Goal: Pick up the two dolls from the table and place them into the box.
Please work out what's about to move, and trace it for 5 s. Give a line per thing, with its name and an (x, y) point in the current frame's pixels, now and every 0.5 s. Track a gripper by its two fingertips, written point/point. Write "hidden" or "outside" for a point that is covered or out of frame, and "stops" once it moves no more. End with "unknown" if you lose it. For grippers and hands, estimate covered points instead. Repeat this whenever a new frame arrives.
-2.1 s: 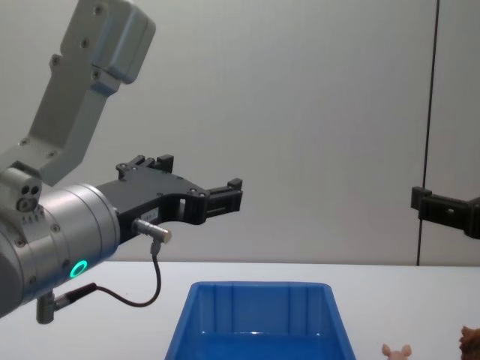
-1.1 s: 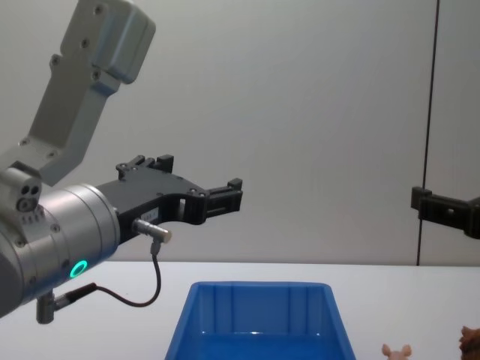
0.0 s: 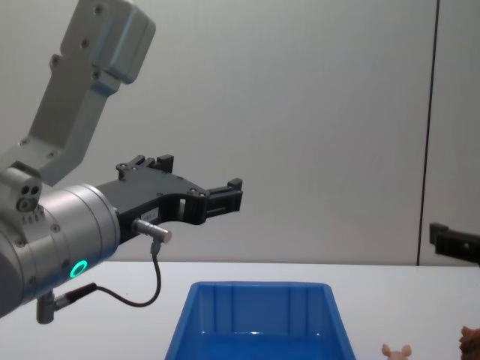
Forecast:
brown toy lion: (473, 350) (473, 350) (473, 350) (473, 350) (473, 350) (466, 326) (457, 296) (434, 272) (353, 268) (305, 266) hidden
robot's right gripper: (432, 240)/outside (445, 291)/outside (448, 333)/outside outside outside outside (478, 340)/outside (430, 282)/(449, 278) (348, 275)/(366, 269) (280, 293)/(306, 283) (270, 300)/(324, 279)

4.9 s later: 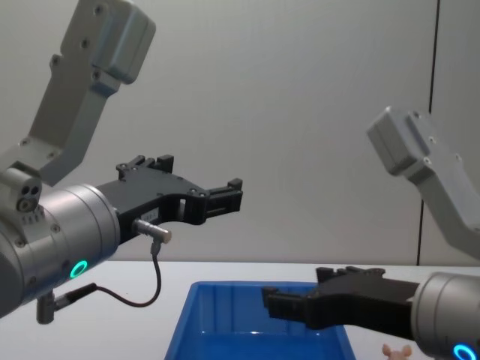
pink toy pig: (398, 356) (398, 356) (398, 356) (398, 356) (398, 356) (401, 350) (405, 341) (407, 319) (366, 268) (314, 264) (307, 314)
robot's right gripper: (267, 300)/(316, 281) (310, 298)/(372, 277) (363, 318)/(429, 299) (374, 354)/(441, 335) outside outside outside (394, 334)/(420, 327) (355, 275)/(380, 267) (291, 272)/(319, 261) (266, 285)/(320, 265)

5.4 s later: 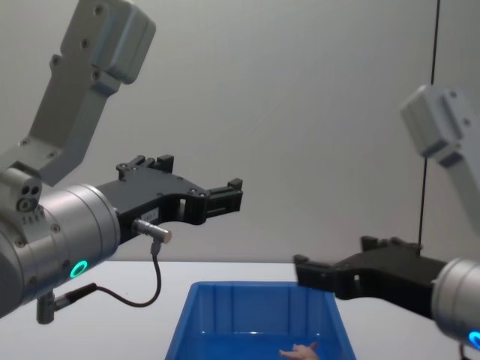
robot's left gripper: (167, 162)/(231, 184) (167, 162)/(231, 184) (163, 164)/(227, 186) (134, 187)/(200, 202) (104, 236)/(172, 247) (90, 290)/(156, 301) (85, 318)/(150, 328) (82, 337)/(148, 347) (85, 354)/outside outside outside
robot's right gripper: (297, 268)/(360, 248) (367, 261)/(434, 245) (395, 261)/(464, 246) (404, 261)/(474, 246) stops

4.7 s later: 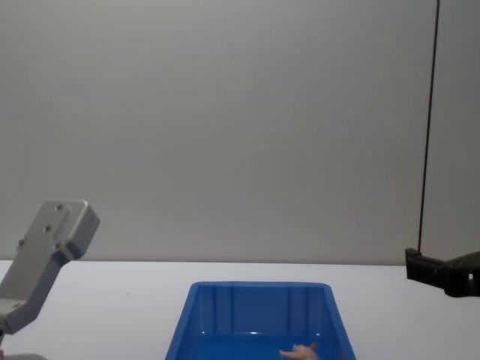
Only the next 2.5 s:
rounded blue toy: hidden (129, 350) (149, 317) (184, 287) (228, 320) (214, 342)
robot's left gripper: outside (118, 354)/(131, 355) (133, 297)/(141, 298) (175, 258)/(181, 259) (223, 242)/(250, 249) (244, 234)/(296, 248)

